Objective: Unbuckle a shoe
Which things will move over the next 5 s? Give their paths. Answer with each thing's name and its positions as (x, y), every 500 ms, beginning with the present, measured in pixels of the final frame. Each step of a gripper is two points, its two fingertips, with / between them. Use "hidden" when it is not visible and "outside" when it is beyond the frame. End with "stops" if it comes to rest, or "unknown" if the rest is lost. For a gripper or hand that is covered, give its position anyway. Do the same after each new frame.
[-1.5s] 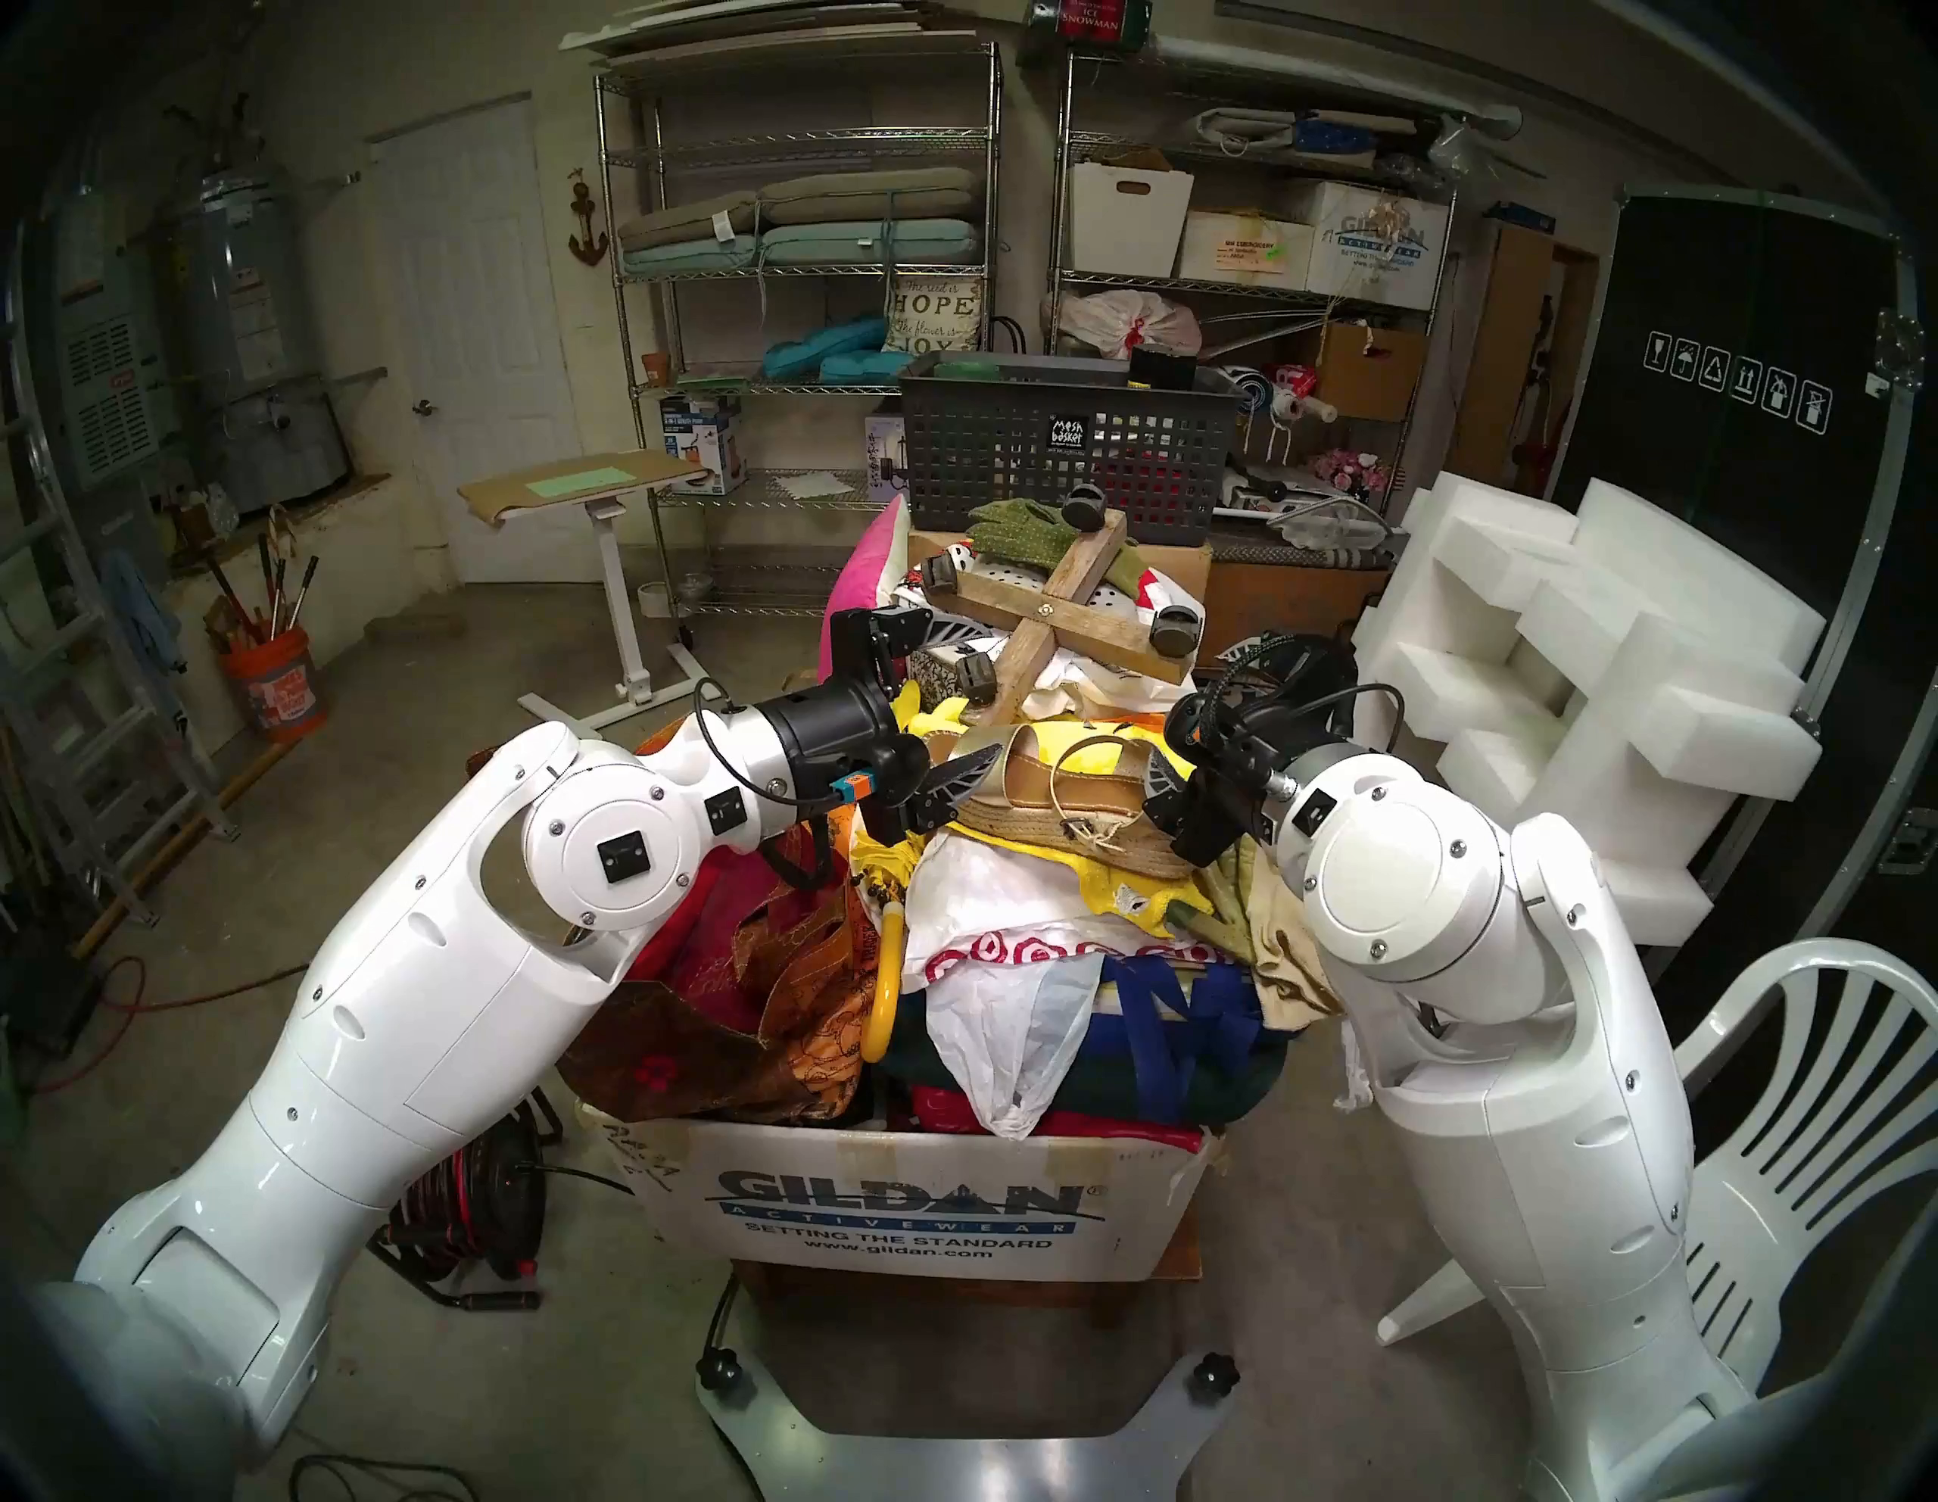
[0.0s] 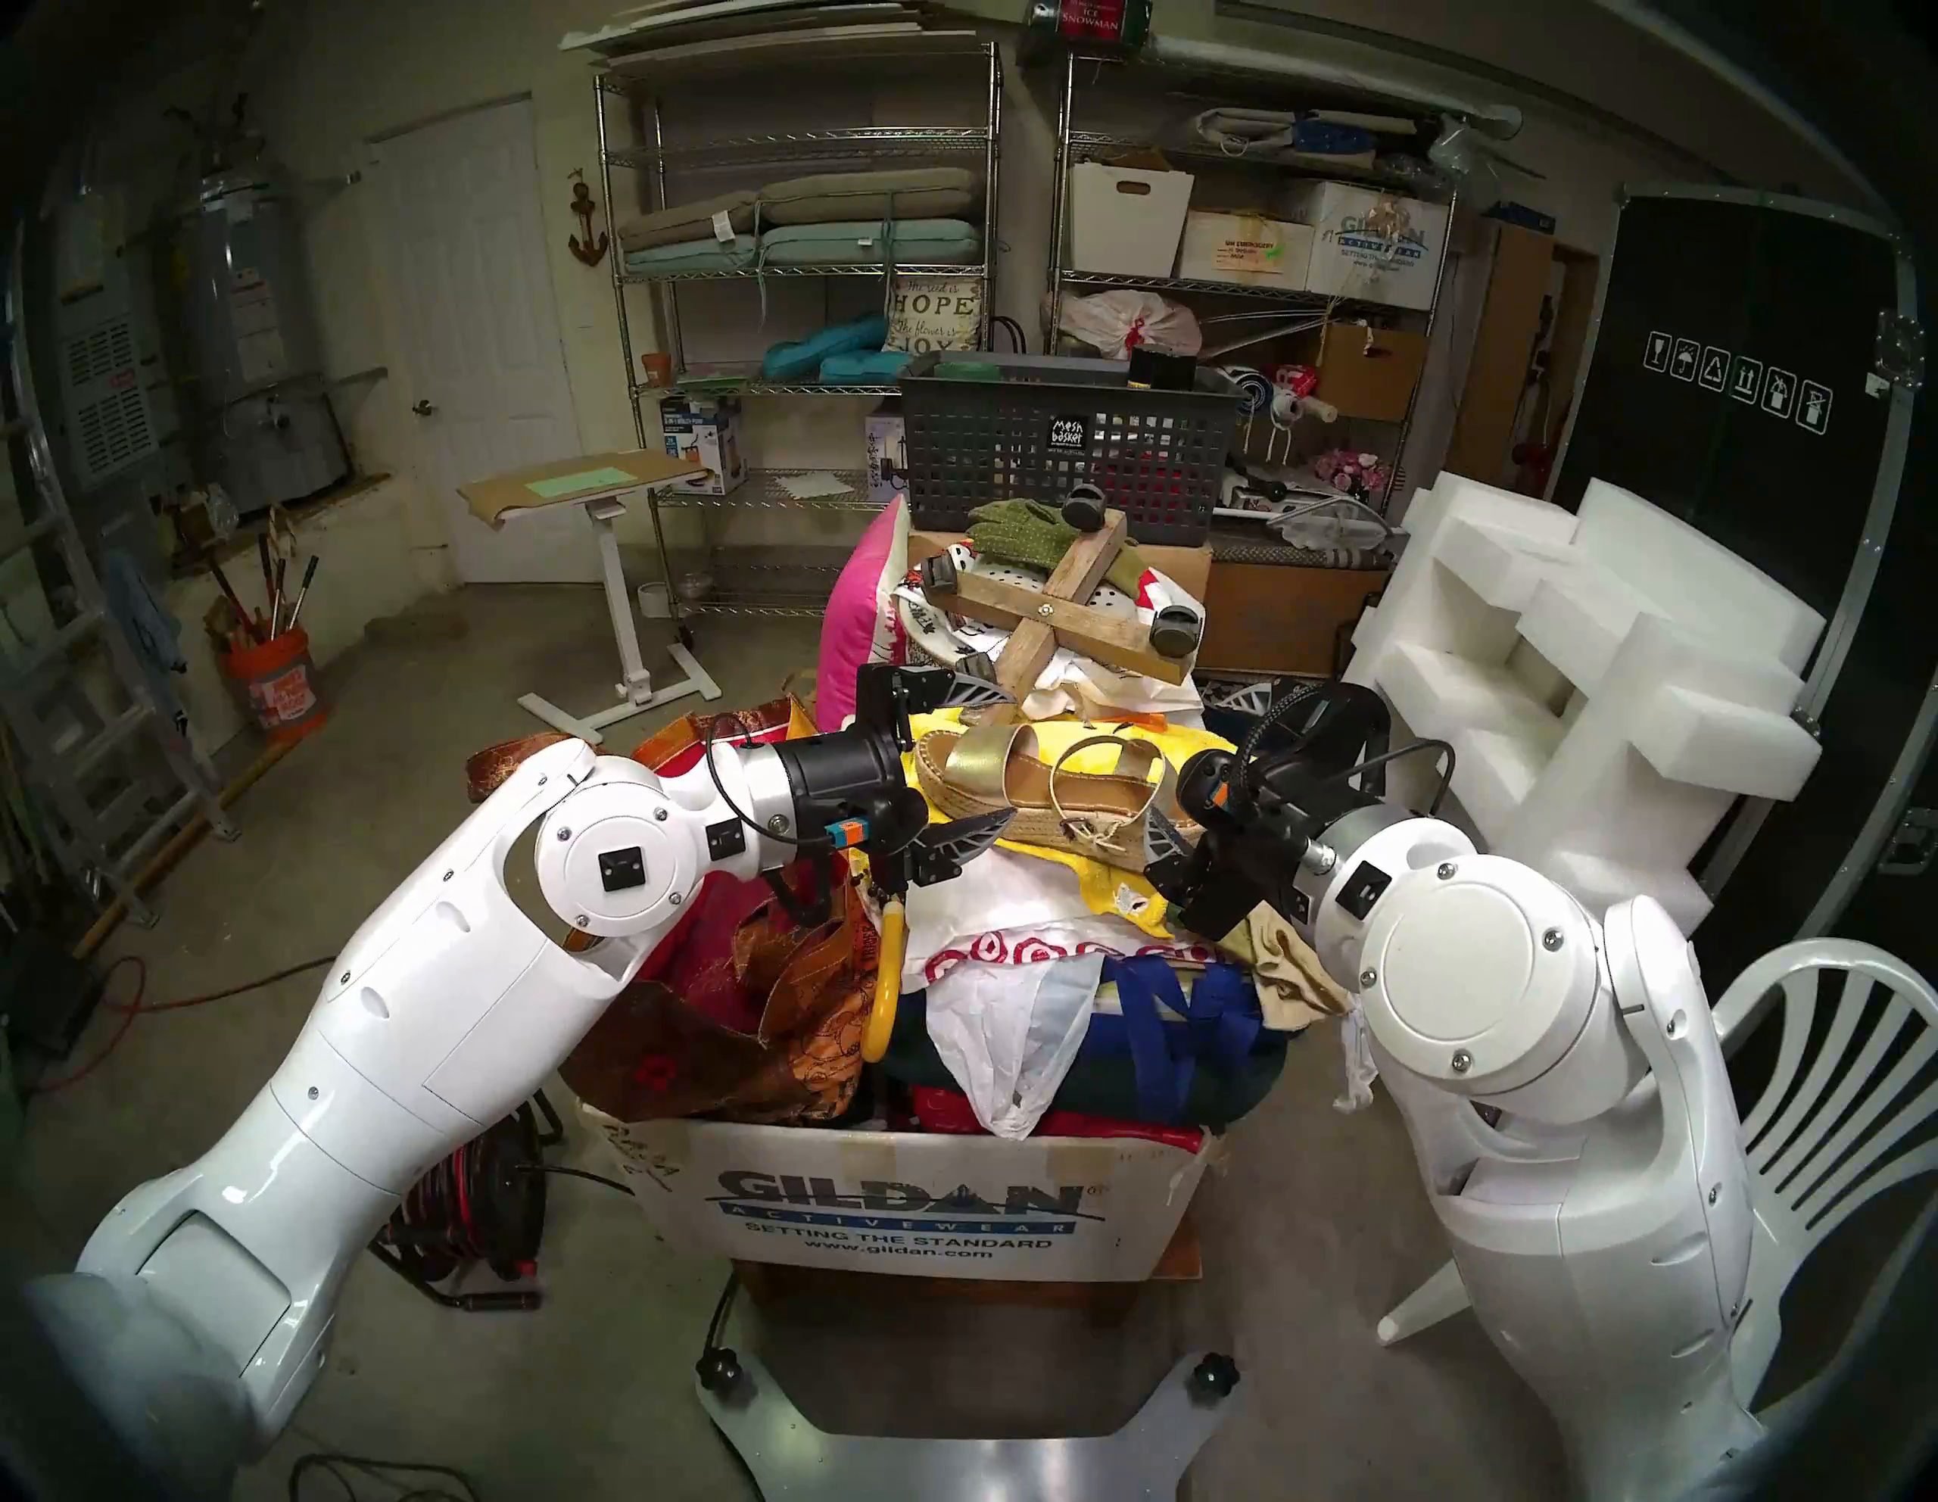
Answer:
robot's left gripper: (1007, 698)/(1009, 806) (1021, 703)/(1020, 811) (1024, 734)/(1021, 834) (1054, 762)/(1049, 843) (1055, 754)/(1050, 840) (1054, 753)/(1050, 842) (1055, 754)/(1051, 843) (1055, 754)/(1050, 842) (1058, 780)/(1048, 853) (1074, 787)/(1066, 830) (1077, 760)/(1065, 828)
robot's right gripper: (1222, 704)/(1152, 805) (1206, 711)/(1137, 814) (1176, 756)/(1110, 858) (1129, 804)/(1091, 869) (1110, 835)/(1089, 873) (1118, 828)/(1097, 865) (1108, 838)/(1090, 871) (1104, 842)/(1095, 860) (1108, 840)/(1106, 843) (1104, 805)/(1102, 808) (1098, 799)/(1095, 802)

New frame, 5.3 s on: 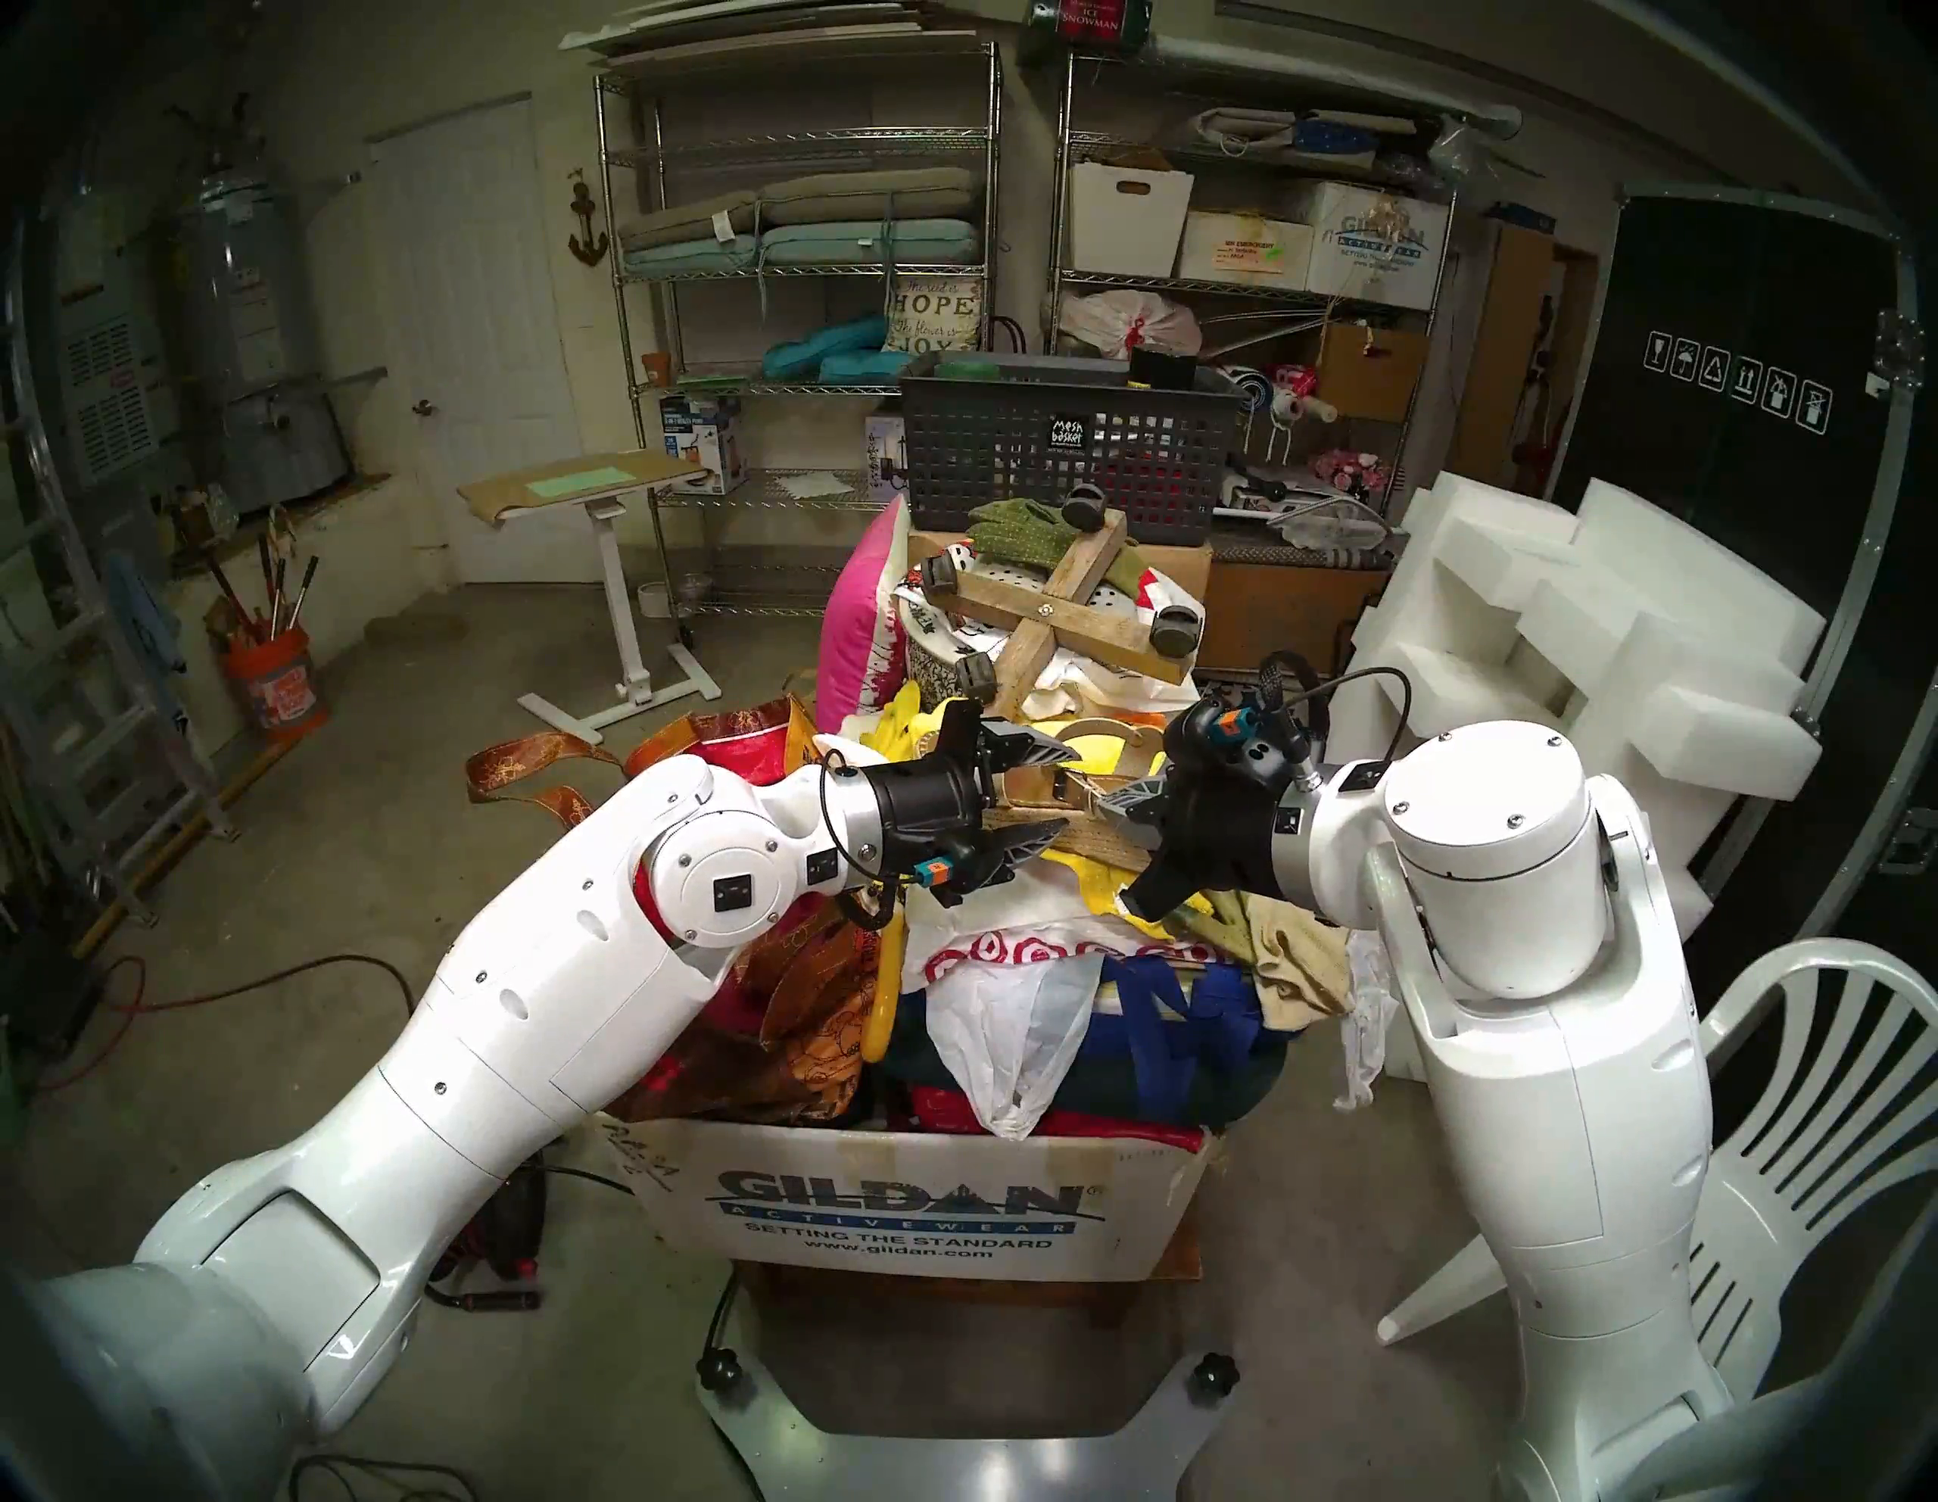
robot's left gripper: (1072, 755)/(1061, 823) (1070, 763)/(1062, 815) (1075, 768)/(1068, 811) (1077, 777)/(1073, 802) stops
robot's right gripper: (1101, 799)/(1098, 802) (1091, 810)/(1088, 813) (1081, 817)/(1079, 820) (1082, 810)/(1079, 813) (1091, 801)/(1088, 804) (1112, 773)/(1092, 802) (1090, 762)/(1054, 833) (1094, 766)/(1065, 835) (1089, 762)/(1064, 825) (1079, 763)/(1062, 812) (1095, 757)/(1076, 814)

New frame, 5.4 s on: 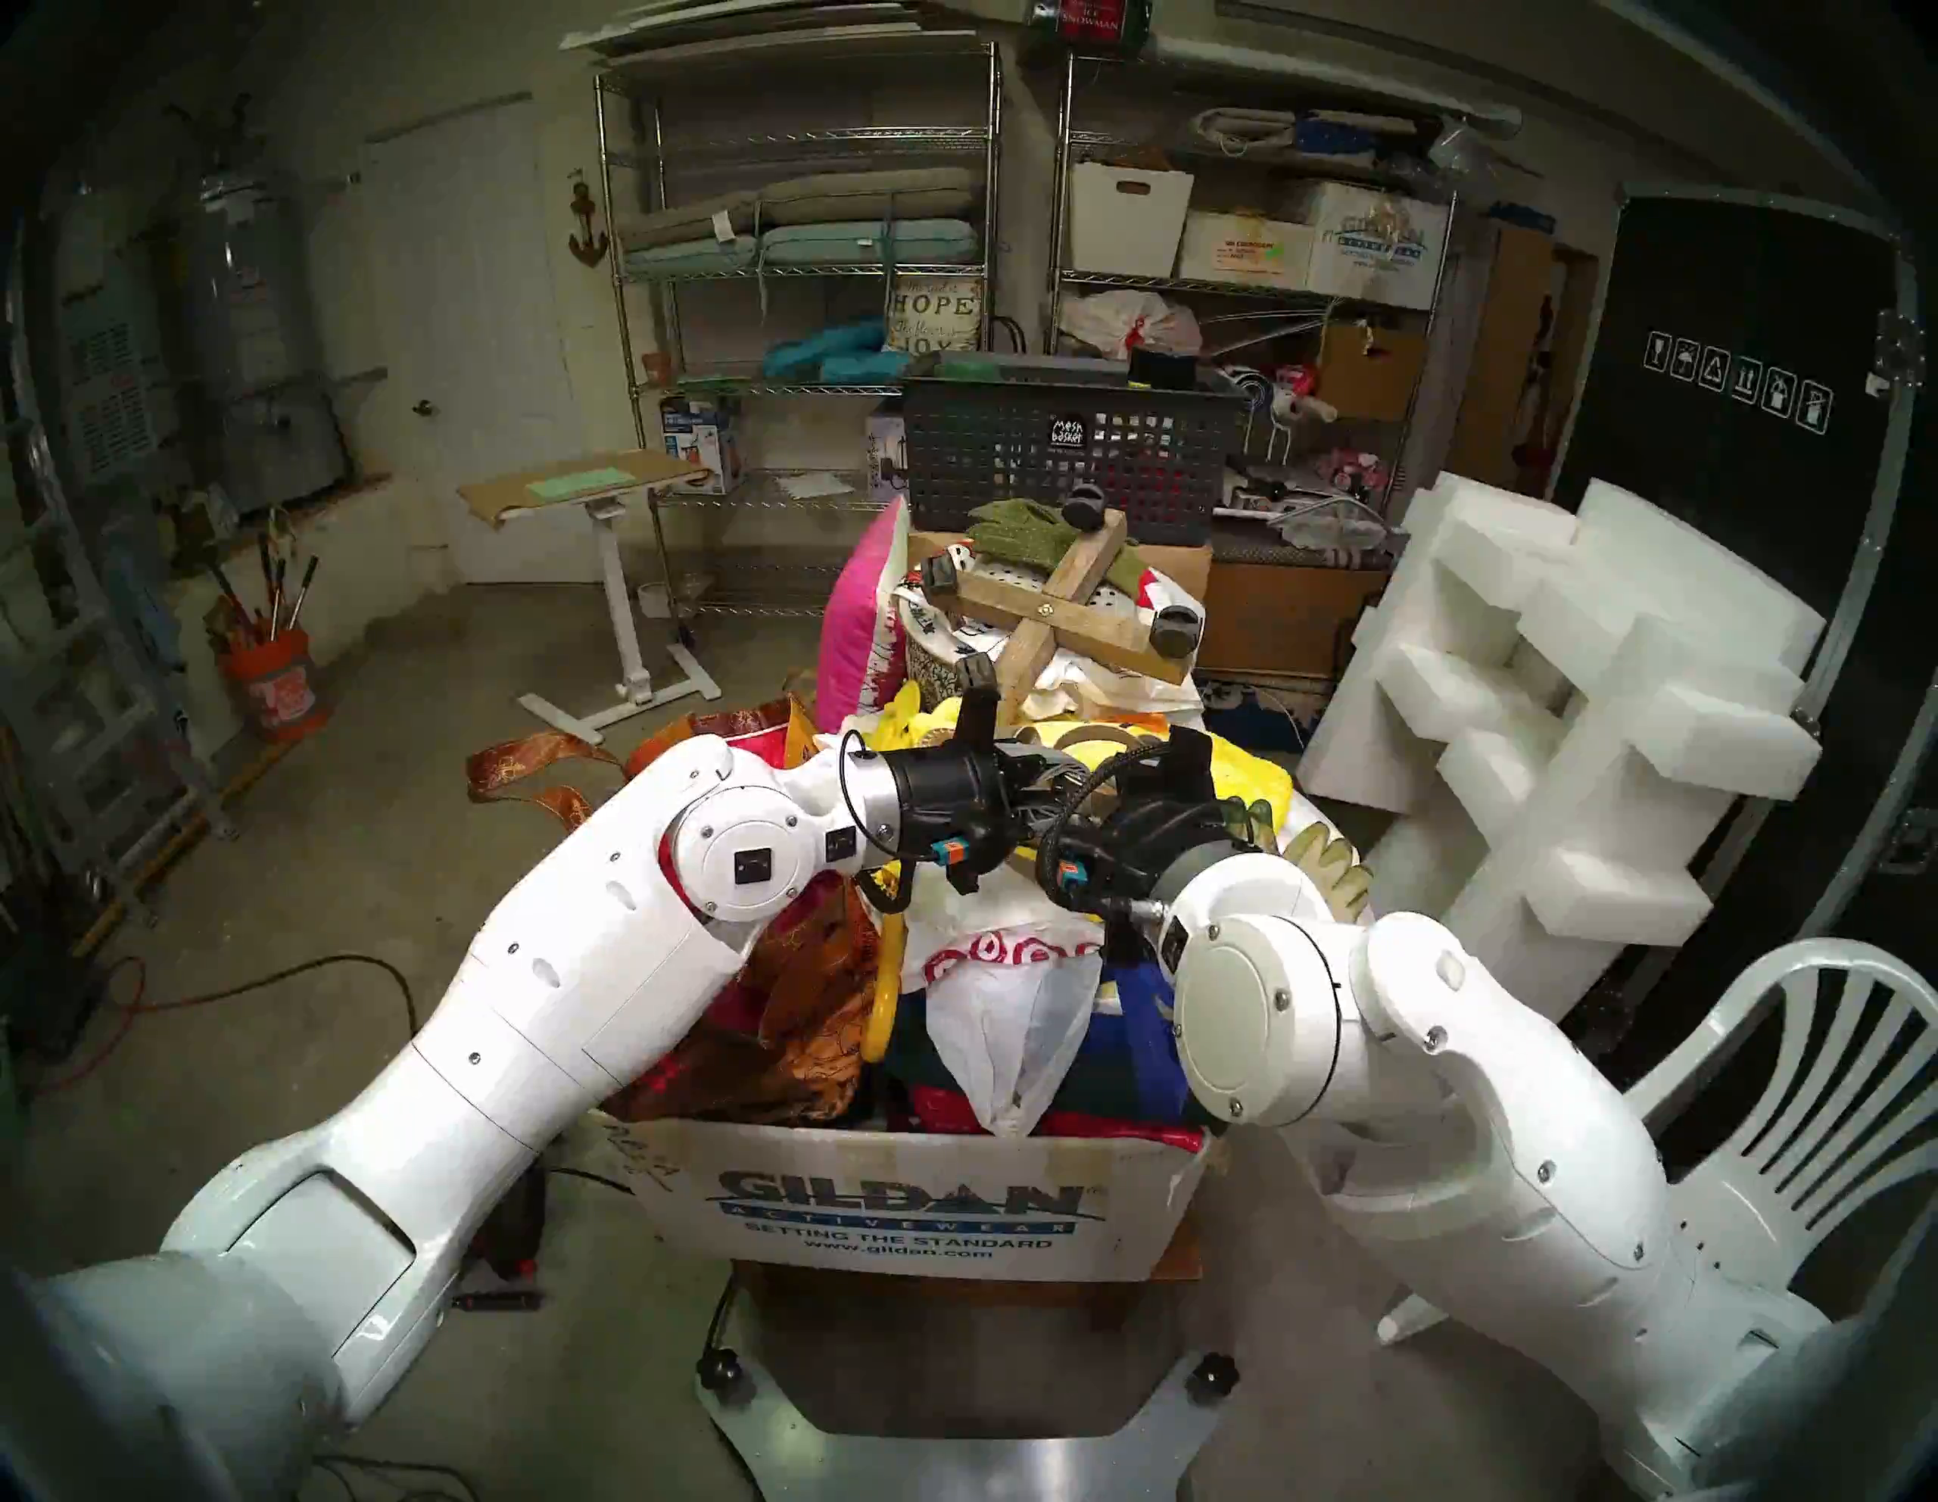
robot's right gripper: (1096, 763)/(1078, 820) (1087, 763)/(1070, 820) (1090, 766)/(1077, 810) (1113, 765)/(1100, 806) (1133, 763)/(1120, 805) (1101, 769)/(1085, 834) (1095, 754)/(1080, 822) (1097, 753)/(1085, 808) stops

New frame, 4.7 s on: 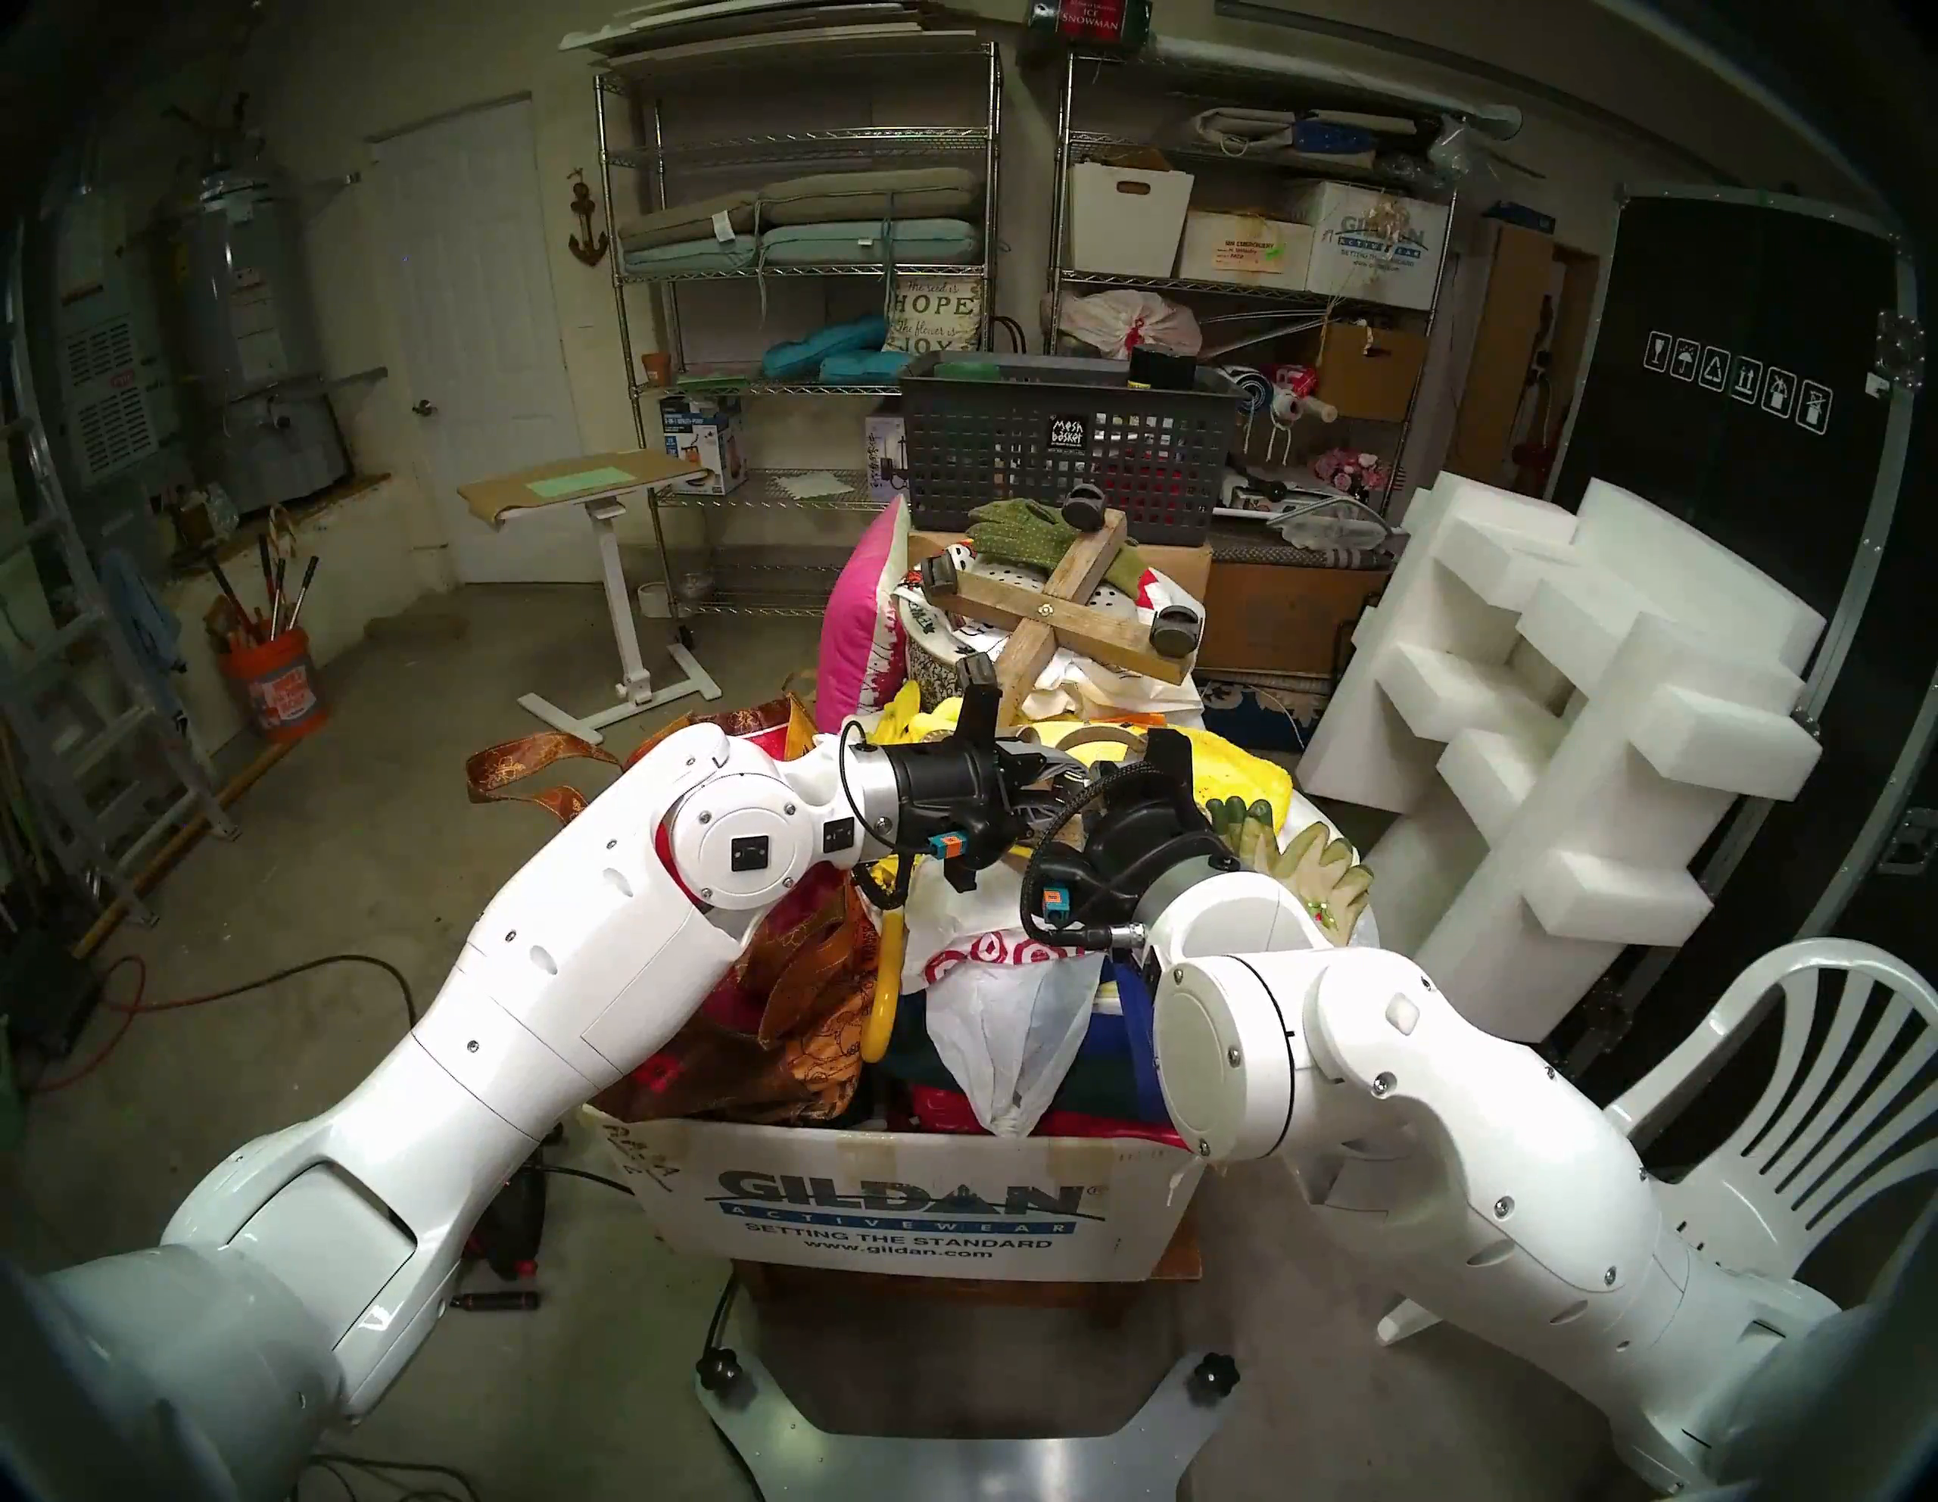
robot's right gripper: (1091, 756)/(1081, 812) (1091, 763)/(1084, 805) (1116, 759)/(1107, 800) (1133, 764)/(1124, 805) (1139, 767)/(1128, 811) (1115, 788)/(1102, 829) (1086, 806)/(1073, 845) (1088, 785)/(1073, 820) (1099, 773)/(1083, 808) stops

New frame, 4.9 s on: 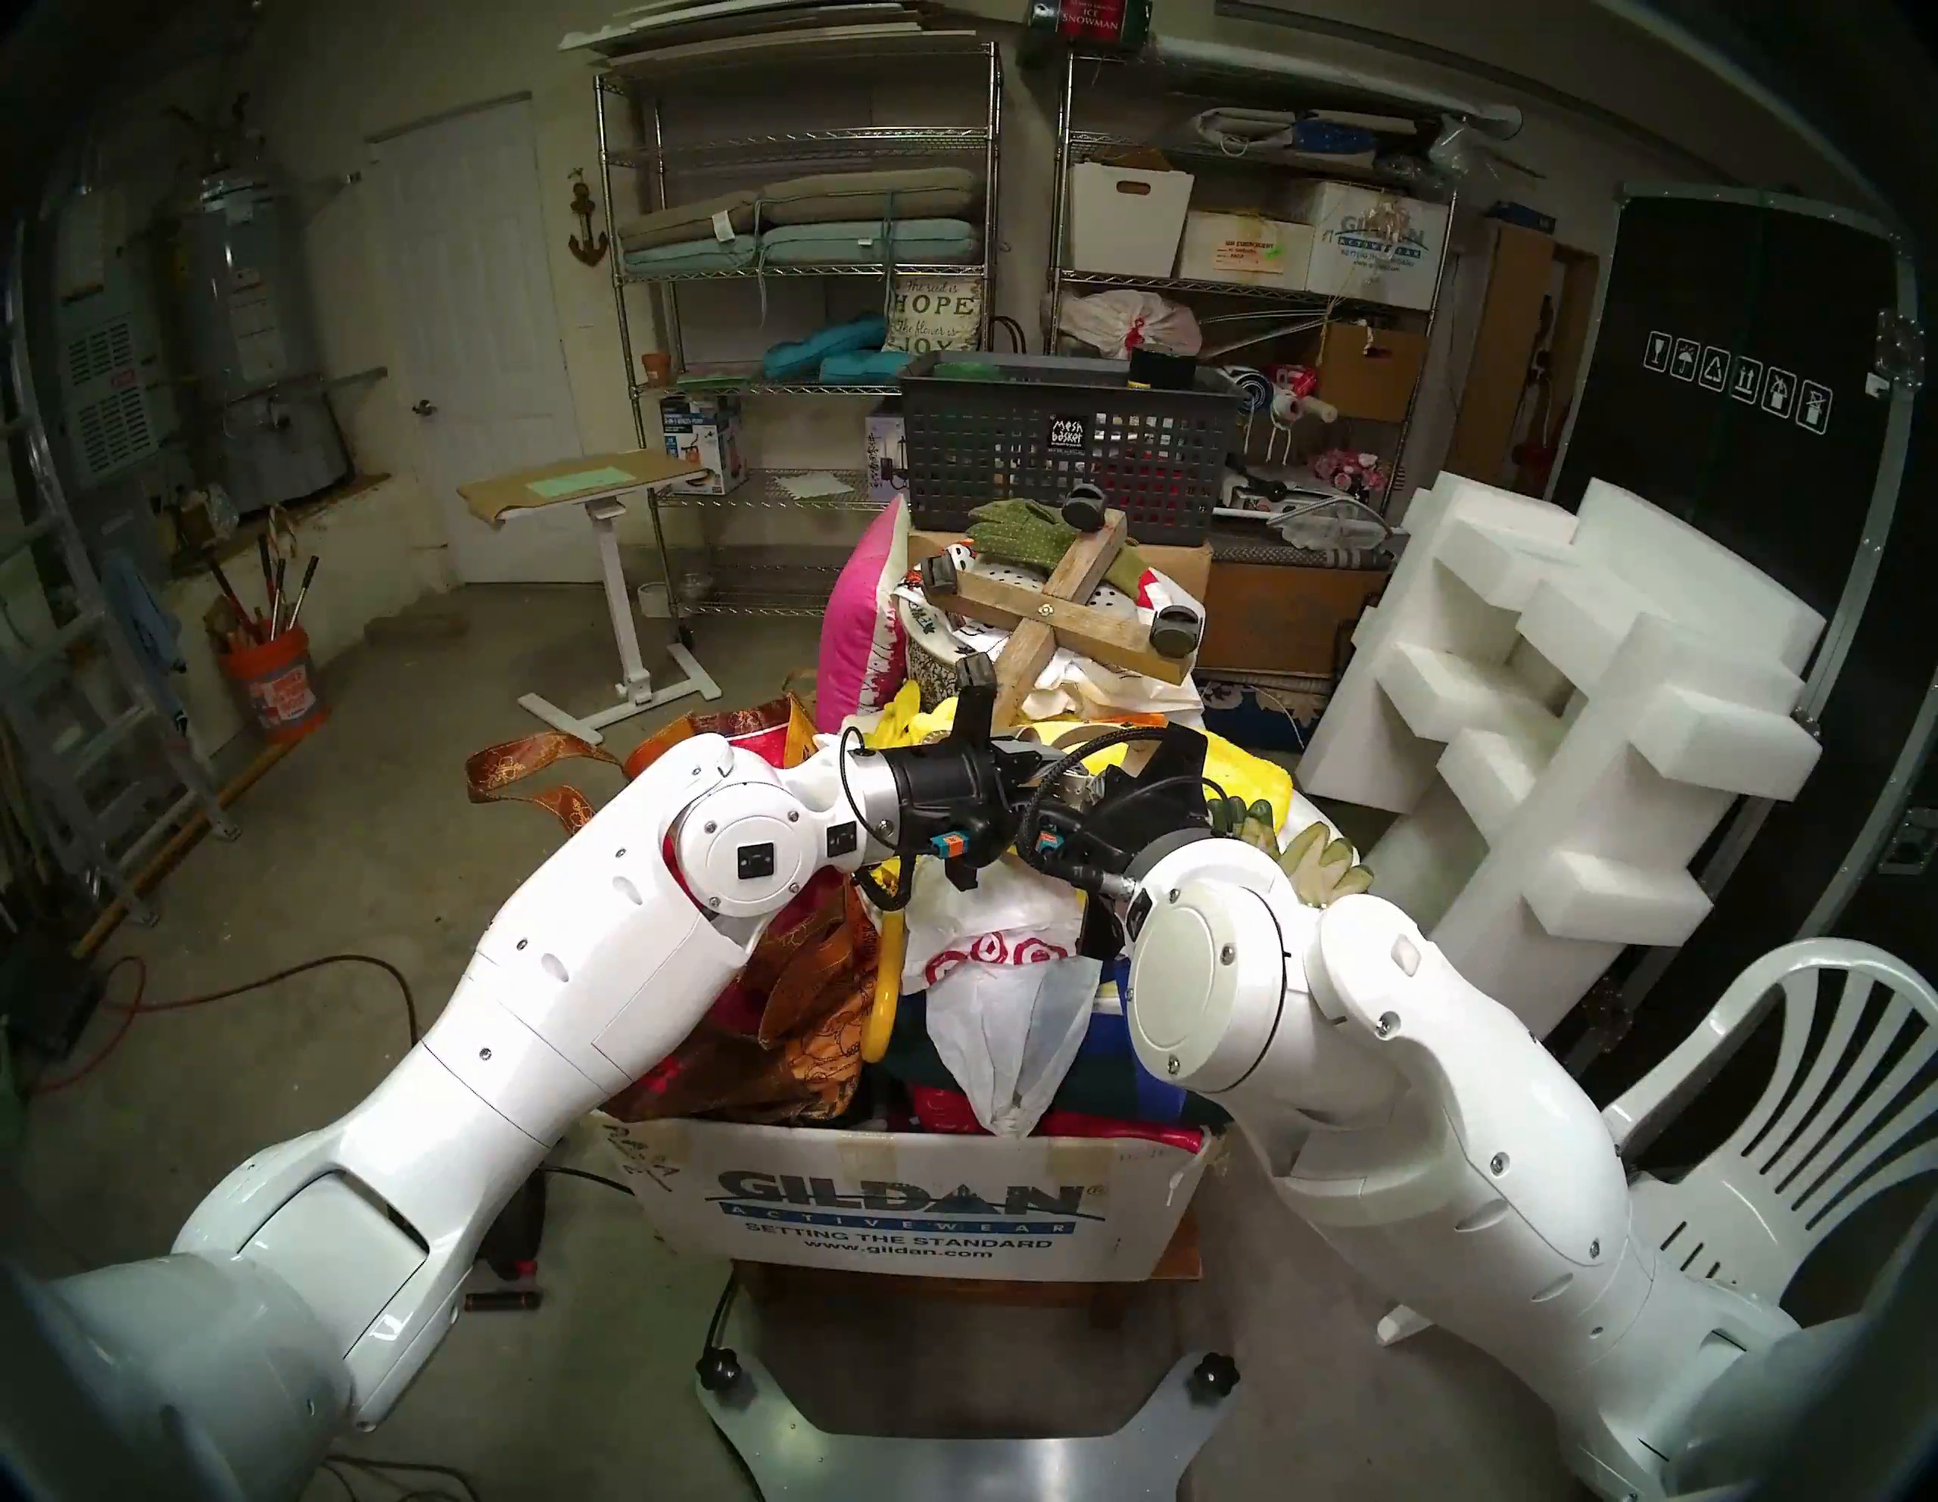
robot's right gripper: (1093, 774)/(1078, 807) (1098, 769)/(1084, 802) (1108, 765)/(1093, 797) (1112, 756)/(1096, 787) (1112, 750)/(1095, 783) (1101, 757)/(1084, 790) (1104, 761)/(1102, 764) (1105, 752)/(1103, 756) (1107, 745)/(1105, 748) (1110, 741)/(1108, 745) (1132, 757)/(1125, 769)

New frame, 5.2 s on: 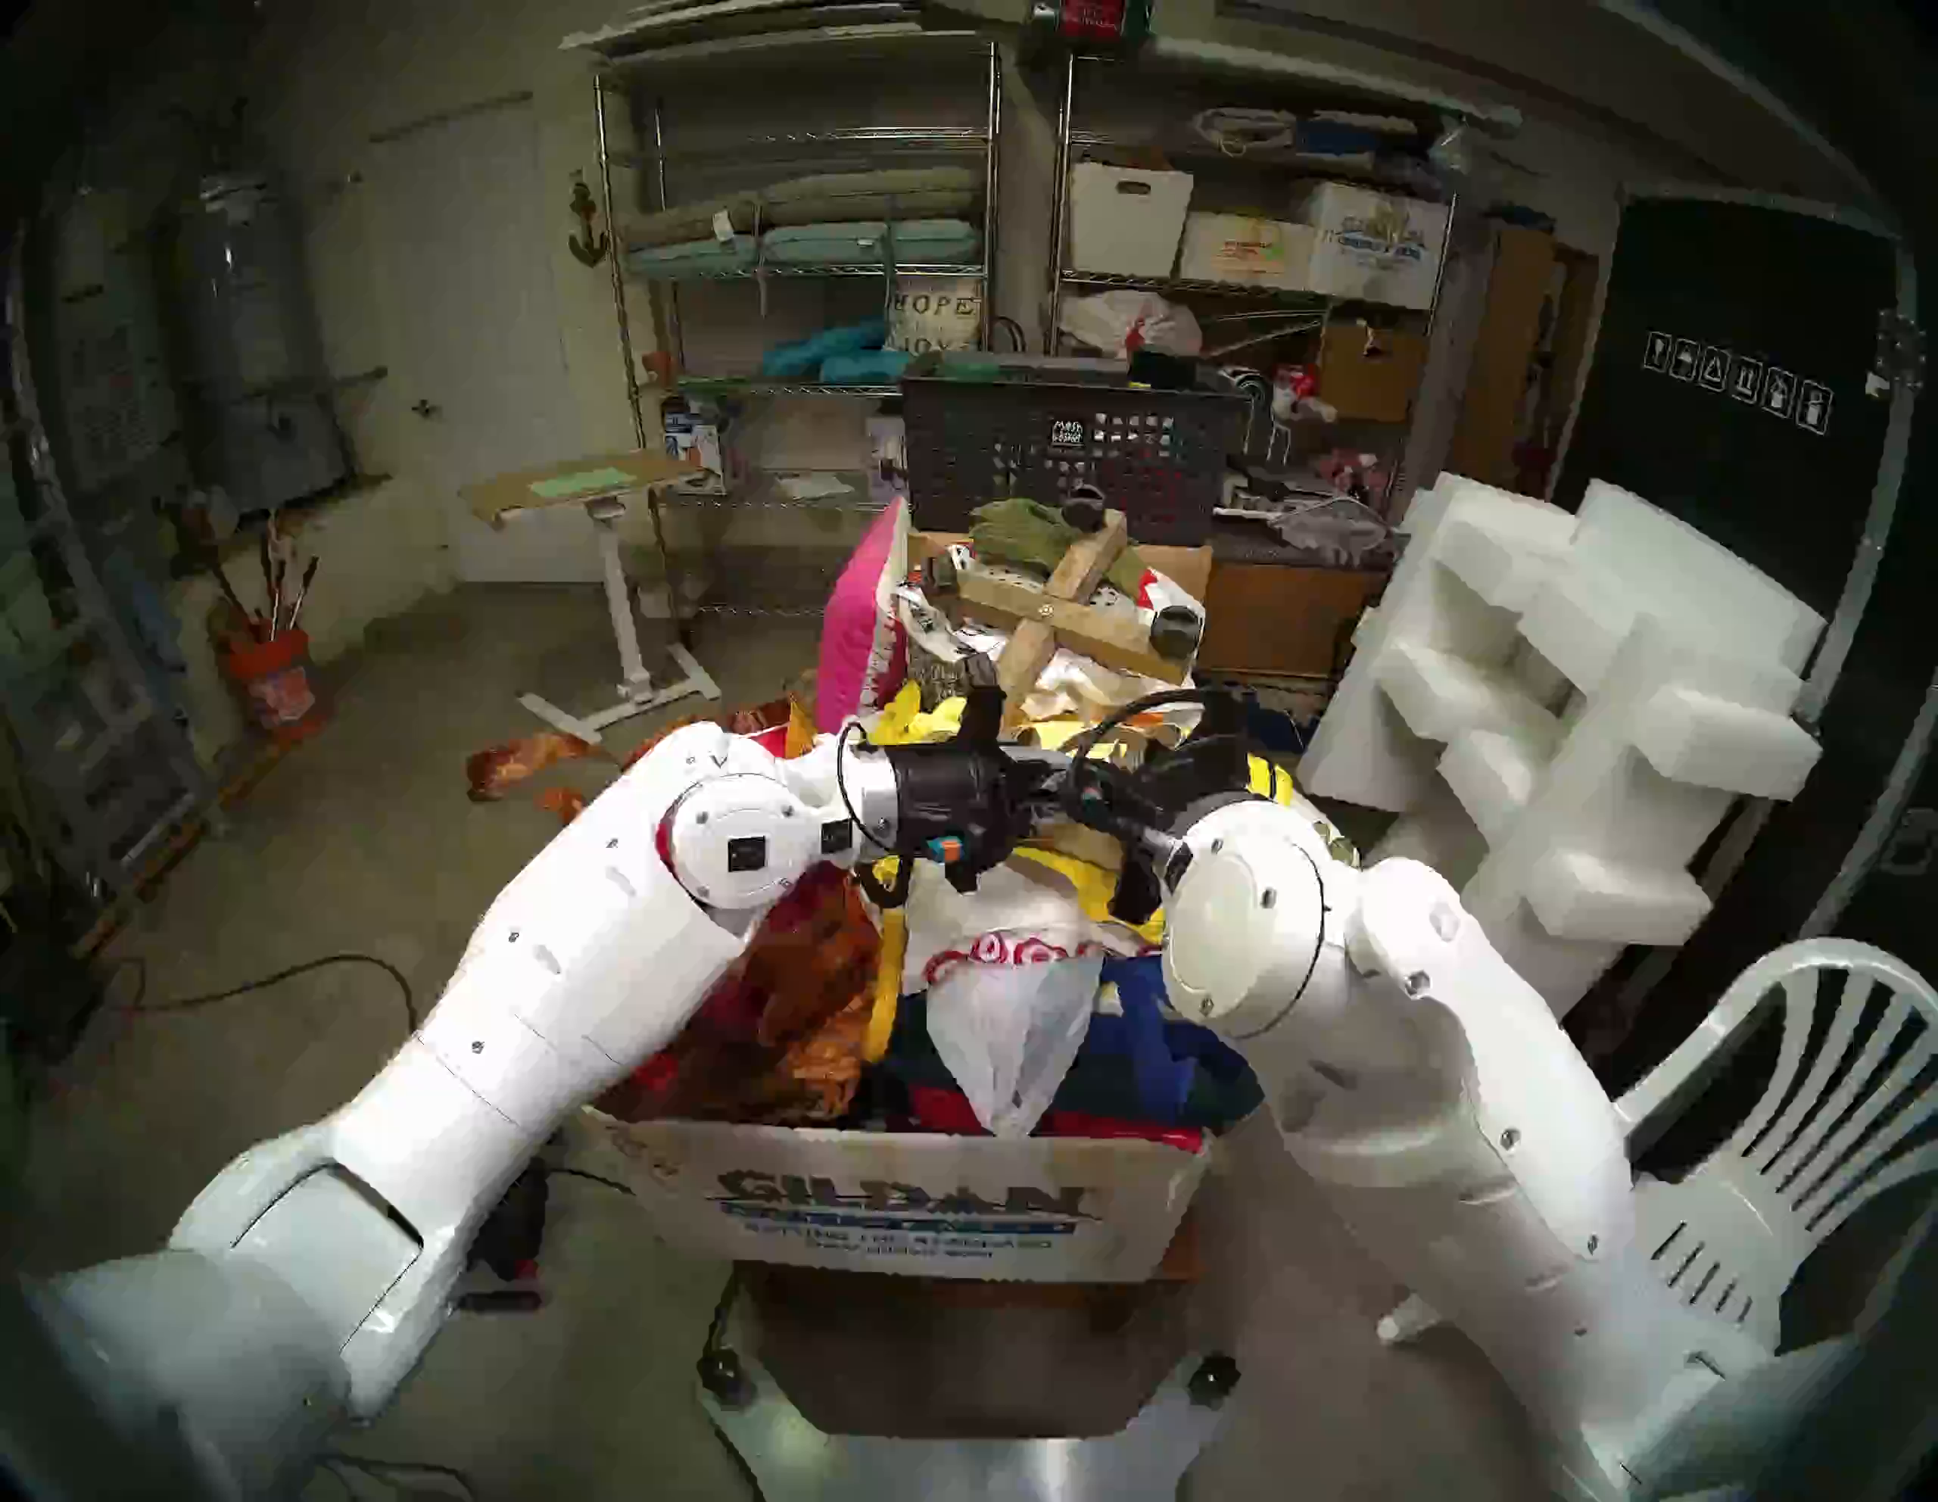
robot's right gripper: (1131, 753)/(1123, 767) (1116, 739)/(1103, 764) (1093, 741)/(1077, 774) (1094, 733)/(1077, 764) (1087, 725)/(1069, 758) (1098, 710)/(1078, 745) (1110, 724)/(1090, 762) (1107, 750)/(1091, 789) (1108, 737)/(1092, 777) (1093, 738)/(1084, 780) (1105, 726)/(1092, 800)

